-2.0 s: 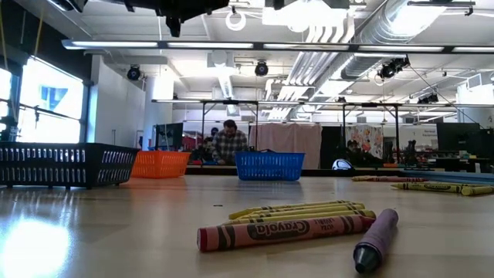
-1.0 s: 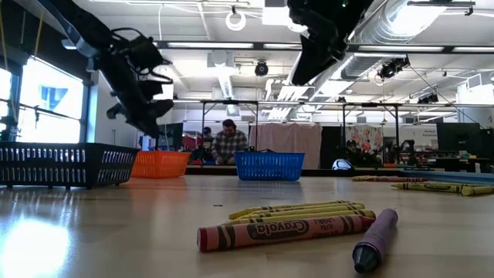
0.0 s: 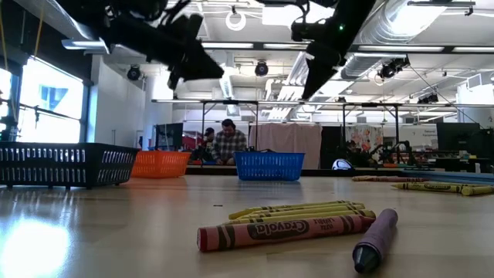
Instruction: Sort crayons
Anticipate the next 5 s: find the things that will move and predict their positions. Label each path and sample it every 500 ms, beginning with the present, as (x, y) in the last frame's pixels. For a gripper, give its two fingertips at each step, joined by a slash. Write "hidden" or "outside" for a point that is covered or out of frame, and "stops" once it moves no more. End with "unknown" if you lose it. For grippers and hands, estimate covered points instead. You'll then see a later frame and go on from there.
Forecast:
yellow crayon: (428, 187) (428, 187) (428, 187) (428, 187) (430, 187) (425, 187) (364, 117) (300, 45) (283, 34) (264, 30) (253, 35)
robot's left gripper: (225, 73)/(227, 71) (233, 62)/(235, 58) (237, 43)/(238, 39) (240, 24)/(241, 20) (240, 18)/(241, 14) (240, 18)/(241, 14) (241, 18)/(242, 15) (249, 33)/(251, 30) (266, 38)/(272, 31) (271, 35)/(279, 24) (272, 38)/(275, 34)
robot's right gripper: (306, 98)/(308, 97) (322, 132)/(325, 130) (392, 157)/(393, 156) (409, 177)/(411, 175) (411, 190)/(413, 187) (411, 191)/(411, 191) (340, 123)/(340, 123) (285, 33)/(285, 33) (275, 23)/(275, 23) (255, 18)/(256, 18) (244, 17)/(244, 17)

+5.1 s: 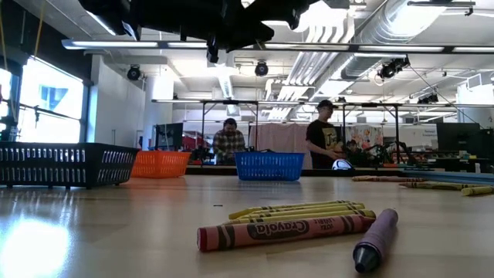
yellow crayon: (252, 36) (249, 41) (191, 103) (158, 137) hidden hidden hidden hidden hidden hidden hidden
yellow crayon: (480, 190) (480, 190) (480, 190) (480, 190) (480, 190) (480, 190) (480, 190) (480, 190) (480, 190) (480, 190) (470, 188)
robot's left gripper: (273, 37)/(274, 36) (270, 46)/(270, 45) (186, 114)/(186, 114) (160, 138)/(162, 138) (176, 137)/(182, 136) (247, 67)/(249, 62) (253, 40)/(256, 34) stops
robot's right gripper: (244, 17)/(245, 17) (273, 26)/(274, 30) (328, 70)/(328, 73) (327, 77)/(326, 80) (369, 92)/(368, 93) (436, 137)/(431, 135) outside/(475, 175) (491, 178)/(469, 178) (470, 180)/(451, 179) (482, 201)/(462, 198) (473, 204)/(471, 204)

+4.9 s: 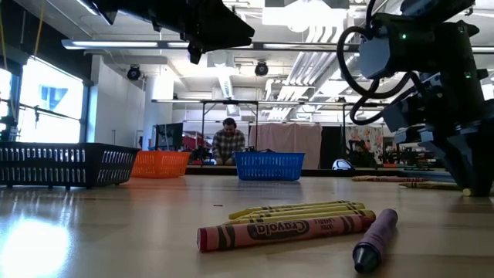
yellow crayon: (482, 191) (420, 179) (338, 87) (300, 44) (278, 17) (274, 13) (264, 14) (248, 24) (204, 76) (168, 129) hidden
robot's left gripper: (253, 41)/(255, 35) (253, 41)/(255, 35) (248, 53)/(251, 48) (263, 40)/(266, 35) (268, 24)/(271, 18) (268, 20)/(272, 12) (268, 13)/(273, 1) (267, 15)/(267, 15) (224, 75)/(224, 75) (169, 136)/(171, 136) (175, 141)/(179, 142)
robot's right gripper: (475, 205)/(469, 204) (398, 177)/(397, 177) (315, 75)/(315, 75) outside outside outside outside outside (297, 9)/(297, 19) (346, 55)/(345, 62) (372, 74)/(373, 79)

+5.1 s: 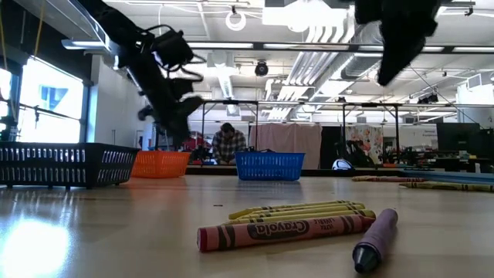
yellow crayon: (432, 186) (432, 186) (432, 186) (432, 186) (432, 186) (397, 135) (353, 70) (309, 6) (287, 2) (290, 1) (274, 3)
robot's left gripper: (190, 136)/(194, 135) (265, 29)/(265, 22) (268, 11)/(269, 5) (268, 9)/(269, 3) (268, 10)/(269, 3) (268, 10)/(269, 3) (267, 19)/(268, 14) (268, 7)/(269, 2) outside outside outside
robot's right gripper: (384, 88)/(386, 91) (427, 158)/(432, 156) (411, 164)/(417, 164) (405, 173)/(410, 172) (414, 188)/(419, 187) (414, 192)/(415, 192) (344, 124)/(344, 125) outside outside outside outside

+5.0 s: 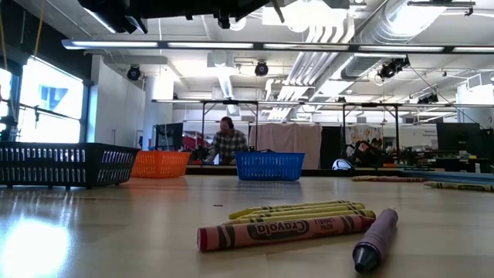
yellow crayon: (274, 3) (236, 38) (198, 73) (166, 109) (157, 142) hidden hidden hidden hidden hidden hidden
robot's left gripper: outside outside (261, 41)/(261, 41) (158, 117)/(158, 117) (156, 138)/(159, 140) (220, 110)/(222, 107) (259, 45)/(260, 40) (261, 33)/(263, 29) stops
robot's right gripper: outside outside outside/(289, 10) (346, 43)/(347, 50) (352, 39)/(351, 46) (371, 70)/(374, 70) (372, 113)/(375, 113) (371, 149)/(376, 149) (378, 163)/(384, 163) (380, 183)/(384, 182) (365, 167)/(369, 167)

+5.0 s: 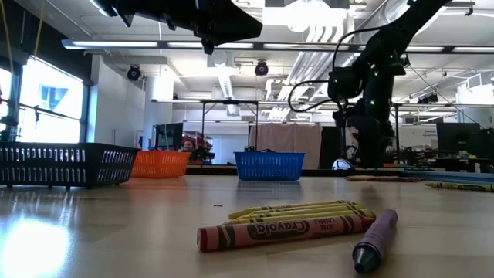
red crayon: (399, 179) (401, 180) (402, 180) (404, 180) (406, 181) (387, 162) (363, 139) (289, 98) (277, 121) hidden hidden
robot's right gripper: (365, 167)/(369, 167) (377, 177)/(382, 177) (380, 185)/(384, 184) (390, 185)/(392, 185) (406, 184)/(409, 184) (401, 182)/(402, 182) (349, 132)/(349, 132) (284, 97)/(284, 97) (268, 122)/(269, 122) (286, 136)/(288, 137) (390, 136)/(391, 140)

